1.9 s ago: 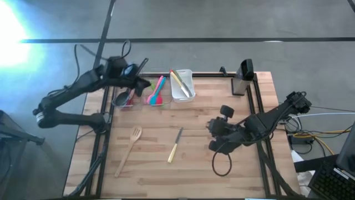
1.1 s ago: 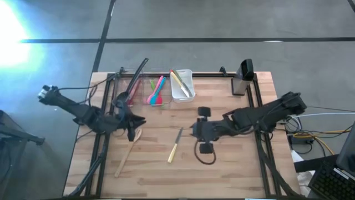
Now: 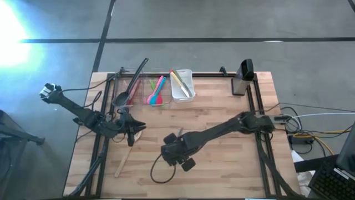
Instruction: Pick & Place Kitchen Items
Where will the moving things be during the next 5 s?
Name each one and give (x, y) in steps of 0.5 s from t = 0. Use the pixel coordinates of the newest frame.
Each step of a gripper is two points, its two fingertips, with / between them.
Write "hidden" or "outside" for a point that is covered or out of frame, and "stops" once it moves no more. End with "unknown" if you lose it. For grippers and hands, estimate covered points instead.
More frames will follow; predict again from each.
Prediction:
knife with pale yellow handle: (175, 146) hidden hidden hidden hidden (183, 140) (181, 112) (171, 78) (177, 69) (180, 73) (181, 76)
robot's left gripper: (145, 124)/(146, 127) (145, 125)/(145, 128) (145, 125)/(145, 128) (145, 125)/(145, 128) (145, 125)/(145, 128) (144, 125)/(145, 128) (144, 121)/(145, 124) (143, 117)/(144, 120) (143, 114)/(144, 117) stops
robot's right gripper: (177, 158)/(173, 153) (174, 160)/(170, 155) (176, 160)/(172, 155) (173, 159)/(172, 157) (174, 160)/(173, 159) (172, 148)/(171, 147) (170, 111)/(170, 110) (163, 69)/(164, 69) (171, 57)/(172, 57) (175, 62)/(176, 62) (177, 65)/(178, 65)

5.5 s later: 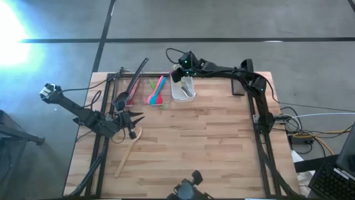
robot's left gripper: (143, 113)/(144, 116) (143, 113)/(144, 116) (143, 113)/(144, 116) (143, 113)/(144, 116) (143, 113)/(144, 116) (141, 128)/(141, 130) (127, 136)/(128, 138) (123, 145)/(128, 150) (127, 146)/(133, 151) (128, 144)/(134, 148) (127, 141)/(134, 144)
robot's right gripper: (175, 72)/(177, 71) (175, 74)/(176, 73) (172, 72)/(176, 70) (169, 67)/(173, 63) (181, 86)/(184, 81) (200, 104)/(202, 99) (206, 108)/(208, 104) (209, 108)/(211, 104) (208, 107)/(210, 102) stops

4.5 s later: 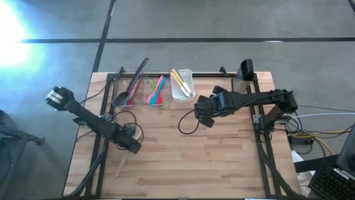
wooden slotted fork: (129, 150) (129, 150) (129, 149) (129, 146) (129, 145) (131, 144) (135, 143) (139, 142) stops
robot's left gripper: (128, 144)/(134, 148) (127, 141)/(134, 144) (128, 135)/(134, 138) (127, 133)/(133, 137) (126, 133)/(131, 137) (128, 135)/(131, 138) (140, 136)/(142, 138) (143, 135)/(143, 135) (139, 135)/(142, 139) (136, 137)/(141, 143) (138, 138)/(142, 143)

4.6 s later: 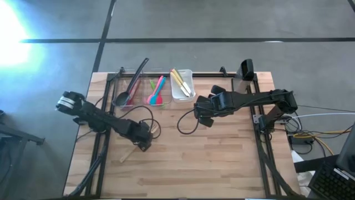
wooden slotted fork: (140, 143) (140, 143) (140, 144) (141, 144) (141, 143) (143, 141) (148, 129) (150, 118) (151, 111) stops
robot's left gripper: (135, 137)/(140, 143) (138, 138)/(142, 143) (139, 140)/(140, 142) (141, 139)/(143, 142) (143, 139)/(145, 141) (147, 138)/(148, 140) (150, 127)/(152, 129) (154, 116)/(156, 118) (158, 107)/(160, 109) (156, 103)/(158, 105) (156, 103)/(158, 105)
robot's right gripper: (206, 106)/(207, 102) (206, 107)/(207, 102) (206, 106)/(207, 102) (206, 106)/(207, 102) (205, 107)/(207, 102) (202, 107)/(204, 102) (187, 109)/(190, 105) (179, 111)/(181, 108) (172, 117)/(174, 113) (166, 104)/(171, 100) (161, 102)/(167, 97)

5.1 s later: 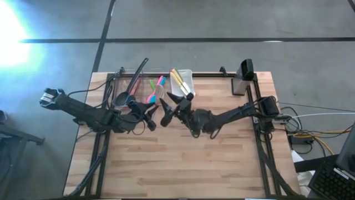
wooden slotted fork: (151, 109) (154, 108) (157, 108) (162, 111) (175, 127) (177, 129) (178, 130) (178, 133) (176, 135) stops
robot's left gripper: (156, 103)/(158, 105) (156, 103)/(158, 106) (157, 104)/(157, 105) (153, 106)/(154, 108) (162, 122)/(160, 124) (172, 120)/(172, 117) (182, 119)/(182, 115) (185, 124)/(186, 120) (186, 126)/(186, 122) (185, 127)/(186, 123) (187, 127)/(188, 126)
robot's right gripper: (161, 99)/(167, 94) (156, 92)/(161, 88) (157, 90)/(157, 90) (160, 116)/(161, 116) (164, 136)/(164, 136) (168, 135)/(168, 135) (168, 139)/(168, 139) (169, 145)/(169, 145) (165, 146)/(165, 146) (165, 153)/(165, 153) (164, 155)/(164, 155)

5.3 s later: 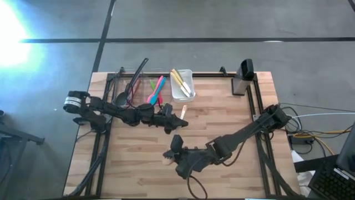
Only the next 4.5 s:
wooden slotted fork: (175, 137) (178, 134) (180, 132) (177, 133) (165, 117) (147, 98) (133, 80) (132, 77) (135, 80) (135, 82)
robot's left gripper: (187, 127)/(188, 126) (188, 119)/(188, 118) (187, 119)/(187, 118) (185, 119)/(185, 119) (176, 110)/(176, 110) (145, 76)/(146, 77) (134, 63)/(134, 63) (137, 66)/(138, 66) (138, 75)/(139, 75) (138, 75)/(138, 75)
robot's right gripper: (165, 156)/(164, 155) (179, 153)/(178, 146) (179, 155)/(178, 146) (190, 154)/(190, 141) (200, 143)/(202, 130) (201, 133)/(205, 122) (201, 129)/(205, 118) (202, 128)/(206, 118) (205, 129)/(209, 120) (205, 129)/(209, 120)

